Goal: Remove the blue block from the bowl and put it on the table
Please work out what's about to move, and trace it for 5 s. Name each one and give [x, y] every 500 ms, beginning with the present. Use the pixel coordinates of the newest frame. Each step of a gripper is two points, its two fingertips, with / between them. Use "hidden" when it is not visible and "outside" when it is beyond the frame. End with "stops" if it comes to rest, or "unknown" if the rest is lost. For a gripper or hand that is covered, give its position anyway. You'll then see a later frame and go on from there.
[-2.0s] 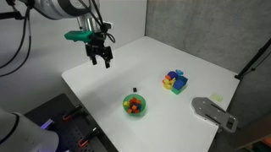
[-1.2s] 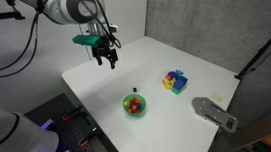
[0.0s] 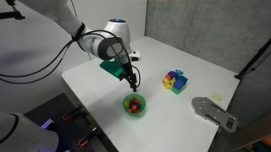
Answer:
gripper: [131, 88]/[122, 81] [133, 93]/[124, 86] [139, 98]/[129, 91] [141, 101]/[131, 94] [141, 101]/[131, 95] [140, 101]/[130, 95] [141, 101]/[131, 95] [140, 103]/[130, 96] [139, 105]/[129, 99] [137, 107]/[129, 101] [136, 106]/[133, 104]

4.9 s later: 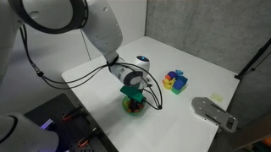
blue block: hidden hidden hidden [135, 87] [131, 80] [126, 84] [124, 89] [123, 90] stops
gripper: [137, 106]/[132, 103] [137, 105]/[133, 103] [139, 99]/[135, 97] [138, 87]/[135, 86] [132, 78]/[128, 77] [127, 85]/[124, 84] [125, 90]/[122, 89] [126, 91]/[121, 89] [131, 89]/[121, 85] [136, 80]/[126, 77] [140, 75]/[129, 72]

